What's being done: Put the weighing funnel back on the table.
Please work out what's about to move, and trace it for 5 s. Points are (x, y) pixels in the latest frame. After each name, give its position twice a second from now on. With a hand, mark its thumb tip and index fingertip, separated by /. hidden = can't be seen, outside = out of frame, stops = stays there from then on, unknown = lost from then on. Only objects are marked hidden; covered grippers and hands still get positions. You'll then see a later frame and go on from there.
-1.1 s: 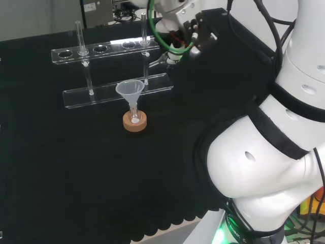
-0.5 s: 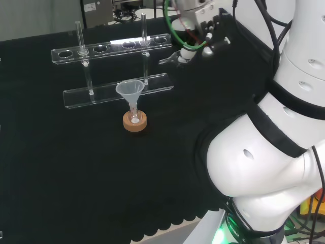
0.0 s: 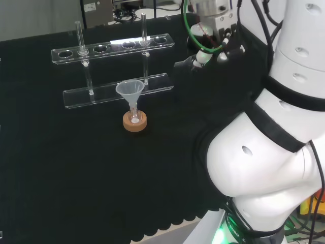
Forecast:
clear glass weighing funnel: (188, 62) (181, 75) (182, 79) (183, 88) (183, 96) (182, 100) stops
five-fingered robot hand: (194, 70)/(191, 54) (186, 82)/(184, 68) (187, 85)/(185, 72) (188, 95)/(186, 82) (187, 103)/(185, 90) (186, 107)/(185, 94) stops

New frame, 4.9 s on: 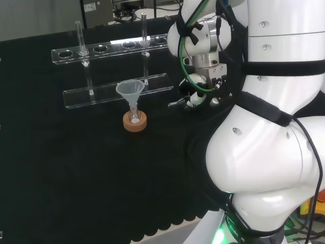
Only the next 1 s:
robot's hand: (186, 104) (189, 99) (188, 94)

